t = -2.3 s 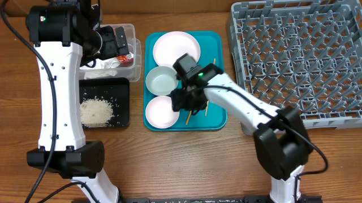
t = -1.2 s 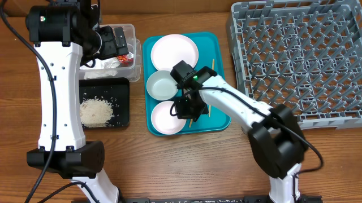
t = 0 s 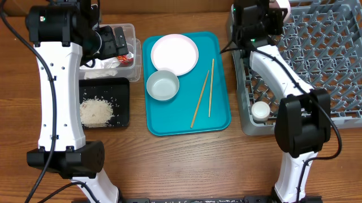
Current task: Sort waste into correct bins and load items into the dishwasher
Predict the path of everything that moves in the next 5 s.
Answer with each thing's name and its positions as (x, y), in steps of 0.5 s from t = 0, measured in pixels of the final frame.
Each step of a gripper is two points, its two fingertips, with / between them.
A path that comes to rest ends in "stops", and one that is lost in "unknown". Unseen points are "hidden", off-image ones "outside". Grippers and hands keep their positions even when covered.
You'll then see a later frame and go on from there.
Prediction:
small pink bowl: (279, 10) (272, 26) (259, 36) (255, 41) (251, 46) stops
pale grey bowl: (163, 85) (163, 85) (163, 85) (163, 85) (163, 85) (163, 85) (166, 87) (183, 72) (254, 58) (282, 64) (283, 65)
robot's right gripper: (286, 15)/(286, 15) (279, 31)/(279, 31) (252, 38)/(266, 32) (229, 50)/(246, 41) (175, 73)/(190, 69) (173, 86)/(184, 87) (180, 91)/(184, 91) (197, 81)/(197, 81) (277, 58)/(277, 58) (296, 74)/(296, 74) (291, 71)/(291, 71)

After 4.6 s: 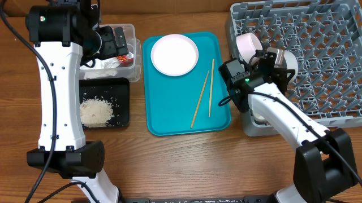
pale grey bowl: (284, 66) (283, 65) (281, 68) (271, 71) (262, 83) (259, 86) stops
pink plate: (174, 55) (174, 55) (174, 55) (174, 55) (174, 55) (174, 55) (174, 55) (174, 55) (175, 56) (181, 58) (172, 69)
robot's right gripper: (294, 74)/(294, 74) (292, 71)/(292, 71) (290, 75)/(290, 75) (277, 78)/(281, 78) (250, 81)/(269, 79) (190, 47)/(222, 42) (186, 54)/(200, 60) (190, 66)/(200, 71) (193, 69)/(202, 73) (194, 75)/(202, 78) (193, 78)/(194, 79)

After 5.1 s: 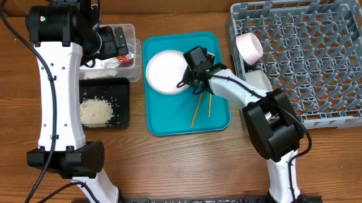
pink plate: (170, 72) (171, 65) (234, 20) (249, 28) (265, 35) (281, 43) (283, 42) stops
robot's right gripper: (192, 78)/(192, 78) (197, 64)/(197, 64) (274, 17)/(274, 17) (320, 22)/(320, 22) (311, 29)/(311, 29) (286, 34)/(313, 27) (245, 20)/(275, 17) (194, 69)/(212, 73) (195, 91)/(209, 96) (195, 97)/(202, 100) (196, 102)/(197, 102)

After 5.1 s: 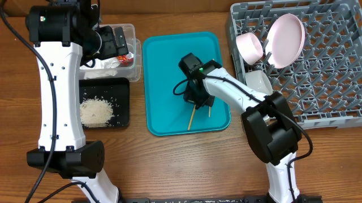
wooden chopstick: (196, 101) (222, 61) (300, 61) (299, 80) (295, 83) (292, 87) (289, 89) stops
wooden chopstick: (212, 88) (212, 88) (212, 88) (212, 88) (212, 88) (212, 88) (212, 88) (212, 88) (213, 91) (230, 58) (264, 67)
robot's right gripper: (196, 103)/(197, 103) (223, 61)/(223, 61) (304, 54)/(304, 54) (300, 77)/(300, 77) (294, 78)/(302, 83) (243, 59)/(256, 62) (205, 82)/(217, 81) (206, 94)/(215, 93) (211, 96)/(212, 96) (224, 61)/(224, 61) (300, 61)/(300, 61)

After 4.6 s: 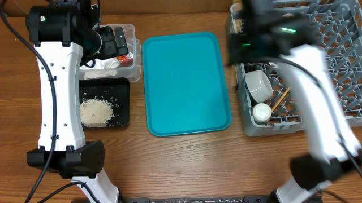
wooden chopstick: (235, 50) (271, 71) (293, 85) (291, 87) stops
robot's right gripper: (242, 54)/(242, 54) (299, 66)/(299, 66) (296, 83)/(296, 83) (289, 82)/(298, 88) (295, 78)/(304, 83) (303, 99)/(339, 113) (307, 103)/(343, 117) (291, 92)/(322, 100) (267, 111)/(293, 113) stops

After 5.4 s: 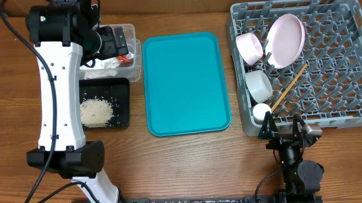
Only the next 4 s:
robot's left gripper: (92, 59)/(124, 50) (81, 36)/(115, 26) (79, 70)/(116, 66) (97, 108)/(128, 108) (102, 119)/(131, 119) stops

